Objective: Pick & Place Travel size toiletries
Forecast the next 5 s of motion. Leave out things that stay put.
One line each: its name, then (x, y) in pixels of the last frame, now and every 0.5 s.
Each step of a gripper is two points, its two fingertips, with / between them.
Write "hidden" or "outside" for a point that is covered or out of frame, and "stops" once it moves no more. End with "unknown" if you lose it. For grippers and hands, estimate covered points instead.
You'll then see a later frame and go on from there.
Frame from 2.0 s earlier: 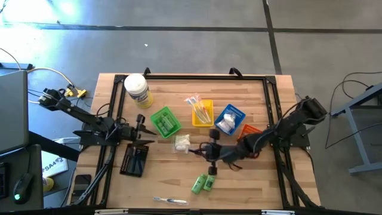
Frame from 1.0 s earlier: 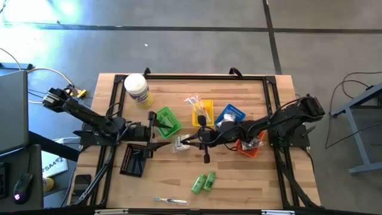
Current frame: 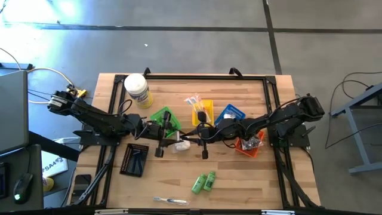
dark blue disposable razor: (183, 136) (182, 135) (161, 129) (149, 139) (142, 145) hidden hidden hidden hidden hidden (137, 155)
robot's left gripper: (185, 134)/(184, 142) (184, 137)/(184, 138) (166, 131)/(166, 133) (148, 141)/(148, 142) (140, 151)/(140, 152) (134, 157)/(134, 157) (131, 157)/(132, 158) (130, 154)/(134, 158) (146, 140)/(148, 147) (163, 138)/(163, 138) (174, 136)/(173, 136)
robot's right gripper: (183, 138)/(183, 136) (184, 140)/(184, 136) (195, 139)/(195, 127) (204, 144)/(204, 143) (231, 129)/(231, 129) (232, 132)/(231, 132) (232, 132)/(232, 132) (232, 132)/(232, 132) (231, 133)/(231, 133) (230, 134)/(230, 134) (230, 136)/(230, 136)

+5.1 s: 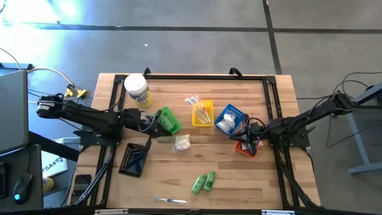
bag of cotton balls: (181, 143) (181, 143) (181, 143) (181, 143) (181, 143) (181, 143) (181, 143) (182, 143) (184, 143) (190, 149) (198, 150)
robot's left gripper: (173, 135)/(173, 135) (169, 140)/(169, 140) (169, 139)/(169, 139) (169, 138)/(169, 138) (172, 145)/(172, 145) (177, 149)/(175, 156) (177, 144)/(175, 154) (178, 147)/(177, 154) (178, 151)/(178, 152) (188, 153)/(188, 153) (199, 148)/(199, 148)
robot's right gripper: (230, 138)/(230, 137) (229, 137)/(229, 136) (229, 132)/(229, 132) (228, 132)/(228, 132) (226, 130)/(226, 130) (226, 130)/(226, 130) (226, 130)/(226, 130) (226, 130)/(226, 130) (226, 132)/(226, 132) (226, 133)/(226, 133) (225, 139)/(225, 137)

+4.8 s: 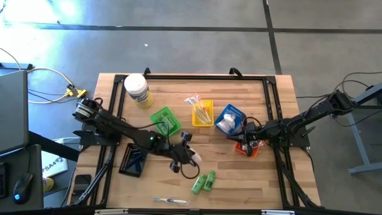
bag of cotton balls: (194, 157) (203, 140) (208, 134) (213, 128) (214, 125) (213, 124) (213, 125) (213, 126) (217, 119) (237, 106) (230, 118)
robot's left gripper: (195, 153)/(195, 153) (203, 135)/(203, 135) (208, 123)/(208, 123) (211, 118)/(211, 118) (211, 120)/(211, 120) (209, 122)/(209, 123) (190, 127)/(188, 136) (161, 121)/(161, 122) (158, 127)/(158, 128) stops
robot's right gripper: (227, 137)/(227, 137) (220, 141)/(220, 128) (218, 137)/(219, 123) (214, 133)/(217, 119) (212, 129)/(214, 119) (212, 126)/(213, 125) (212, 127)/(213, 125) (212, 128)/(212, 127) (216, 122)/(216, 120) (239, 107)/(240, 106) (238, 113)/(239, 112)

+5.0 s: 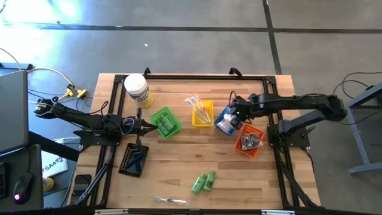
bag of cotton balls: (230, 118) (228, 120) (226, 125) (230, 127) stops
blue plastic basket: (230, 119) (230, 119) (226, 126) (225, 130) stops
robot's left gripper: (158, 127)/(158, 128) (158, 127)/(158, 128) (158, 127)/(158, 128) (158, 127)/(158, 128) (158, 127)/(158, 128) (158, 127)/(158, 128) (158, 127)/(158, 128) (161, 133)/(161, 133) (185, 154)/(185, 154) (196, 172)/(196, 179) (198, 175)/(202, 187)
robot's right gripper: (238, 113)/(239, 112) (236, 113)/(237, 112) (229, 124)/(231, 120) (227, 130)/(232, 120) (227, 128)/(232, 118) (221, 120)/(222, 112) (235, 125)/(235, 125) (233, 128)/(233, 128) stops

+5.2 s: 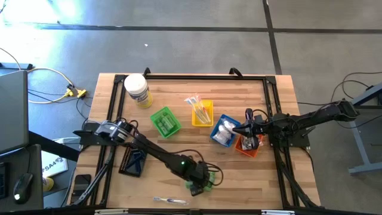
small green bottle: (194, 182) (192, 180) hidden hidden hidden hidden hidden hidden hidden (161, 124) (161, 124)
robot's left gripper: (197, 173)/(200, 184) (191, 171)/(190, 183) (192, 171)/(191, 175) (190, 148)/(190, 152) (168, 120)/(170, 123) (167, 120)/(169, 121) (164, 120)/(167, 120) (163, 119)/(168, 121) (163, 119)/(169, 121) (167, 117)/(171, 123) (160, 121)/(160, 125)

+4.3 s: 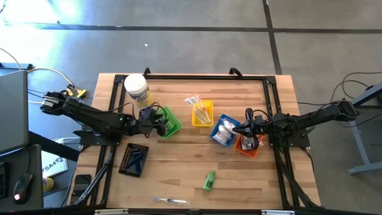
wrapped toothbrush: (171, 201) (171, 201) (171, 201) (171, 201) (171, 201) (171, 201) (171, 200) (170, 197) (169, 183) (180, 158) (188, 144)
robot's left gripper: (163, 116)/(169, 120) (167, 123)/(167, 131) (153, 126)/(153, 126) (156, 142)/(156, 143) (160, 167)/(160, 168) (166, 192)/(162, 201) (165, 196)/(161, 207) (161, 187)/(159, 193) (159, 177)/(158, 179) (171, 151)/(170, 153) (180, 136)/(179, 137)
robot's right gripper: (233, 129)/(233, 129) (233, 129)/(233, 129) (232, 129)/(232, 129) (230, 131)/(230, 131) (228, 131)/(228, 130) (228, 131)/(228, 130) (228, 130)/(228, 130) (228, 130)/(228, 130) (228, 130)/(228, 130) (227, 134)/(227, 134) (211, 146)/(210, 140)

